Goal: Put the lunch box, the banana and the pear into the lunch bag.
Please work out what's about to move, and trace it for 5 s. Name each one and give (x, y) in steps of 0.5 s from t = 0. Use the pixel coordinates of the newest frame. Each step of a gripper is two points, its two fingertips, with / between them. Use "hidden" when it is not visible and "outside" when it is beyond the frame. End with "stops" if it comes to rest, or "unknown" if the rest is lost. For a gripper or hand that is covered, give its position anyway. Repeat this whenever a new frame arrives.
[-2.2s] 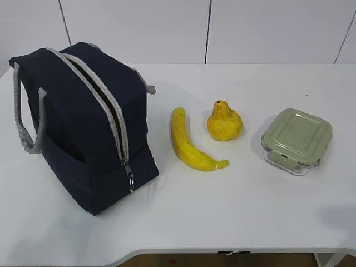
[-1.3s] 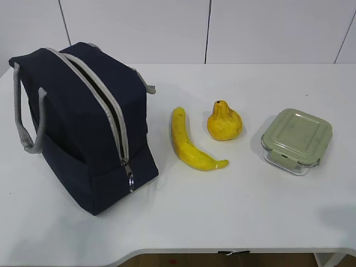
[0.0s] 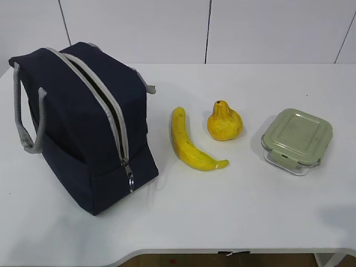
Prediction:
robot's right gripper: outside outside outside (334, 89)/outside (318, 90)/(347, 111) (326, 94)/(347, 115) (330, 126)/(344, 149) (320, 132)/(327, 157) (322, 135)/(330, 159) (326, 128)/(336, 151) (321, 134)/(333, 159)

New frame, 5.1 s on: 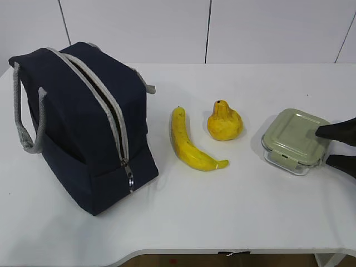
glass lunch box with green lid: (297, 141) (297, 141) (297, 141) (296, 141) (294, 141) (289, 138) (286, 136) (286, 136) (285, 136) (284, 138) (283, 139)
robot's right gripper: (318, 134)/(329, 159) (318, 133)/(327, 157) (316, 133)/(325, 157) (313, 129)/(321, 152) (309, 130)/(318, 152) (311, 134)/(316, 148) (312, 131)/(315, 142) (312, 131)/(315, 142) (312, 131)/(315, 141) (309, 130)/(312, 140) (309, 130)/(312, 140)

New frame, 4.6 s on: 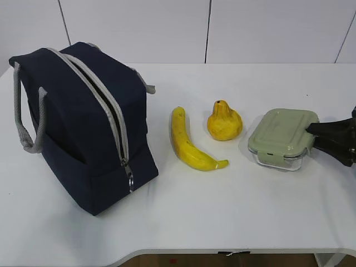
navy lunch bag: (86, 125) (86, 125) (86, 125) (85, 125) (85, 125) (102, 127) (110, 128) stops
glass lunch box with green lid: (283, 139) (283, 139) (283, 139) (283, 139) (283, 139) (285, 133) (263, 103) (221, 55) (172, 28) (128, 51) (129, 87)
robot's left gripper: outside outside (8, 85)/(25, 56) (36, 103)/(51, 79) (49, 94)/(49, 93) (80, 97)/(80, 96) (81, 95)/(81, 94) (79, 92)/(79, 92) stops
robot's right gripper: (309, 130)/(312, 140) (309, 130)/(312, 140) (309, 130)/(311, 140) (309, 130)/(311, 140) (309, 130)/(311, 140) (310, 128)/(313, 139) (322, 101)/(323, 112) (288, 28)/(288, 42) outside (147, 19)/(157, 28) (130, 67)/(140, 66)

